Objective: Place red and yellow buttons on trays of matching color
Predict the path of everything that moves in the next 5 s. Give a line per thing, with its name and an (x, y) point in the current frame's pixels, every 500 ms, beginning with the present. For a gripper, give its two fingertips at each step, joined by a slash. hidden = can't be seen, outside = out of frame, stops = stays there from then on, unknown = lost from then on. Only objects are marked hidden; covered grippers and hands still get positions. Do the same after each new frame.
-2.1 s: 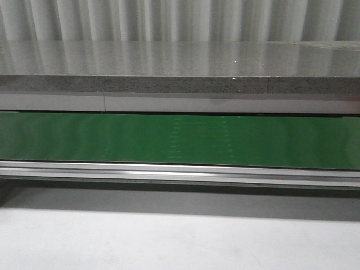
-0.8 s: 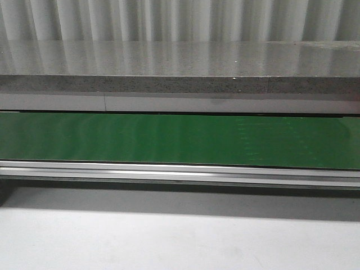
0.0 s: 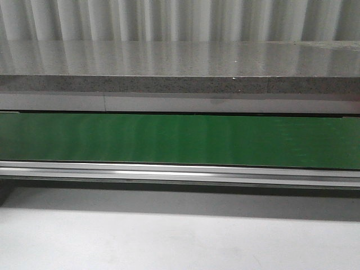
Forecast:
yellow push button: hidden hidden (2, 119) (24, 119) (54, 120) (84, 120) (113, 121) (141, 121) (171, 122) (203, 123) hidden
red push button: hidden hidden hidden hidden hidden hidden hidden hidden hidden (24, 119) (47, 120)
robot's right gripper: outside outside outside outside outside outside outside outside outside (324, 52)/outside (232, 106)/(265, 99)

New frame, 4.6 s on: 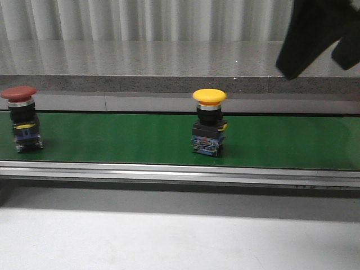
red push button: (24, 119) (52, 120) (81, 120) (110, 121) (138, 121) (167, 122) (196, 122) (228, 123) (260, 124) (294, 125) (325, 107)
robot's right gripper: (292, 65)/(335, 59) (228, 114)/(259, 106) (263, 76)/(284, 75) outside outside outside outside outside outside (307, 107)/(339, 109) (298, 109)/(316, 110)

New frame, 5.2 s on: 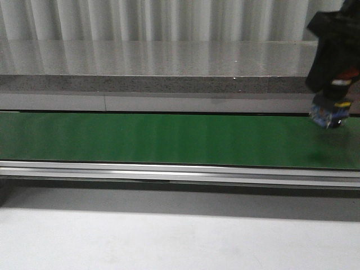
robot's right gripper: (317, 85)/(335, 85) outside outside outside outside outside outside outside outside outside outside

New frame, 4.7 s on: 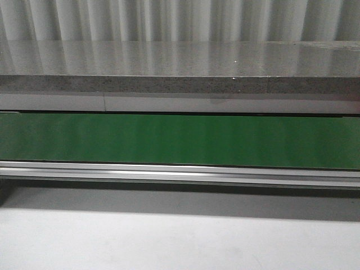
red push button: hidden hidden hidden hidden hidden hidden hidden hidden (6, 111) (29, 111) (56, 112)

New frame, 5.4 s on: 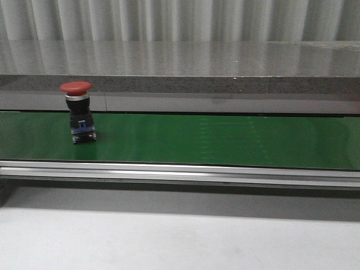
red push button: (79, 113) (105, 113) (132, 113) (159, 114) (187, 114) (215, 115) (242, 115) (262, 115) hidden hidden hidden
yellow push button: hidden hidden hidden hidden (7, 120) (28, 118) (55, 118) (83, 119) (112, 119) (141, 120) (164, 120)
robot's right gripper: outside outside outside outside outside (333, 66)/outside (242, 98)/(274, 100) (253, 102)/(271, 101) outside outside outside

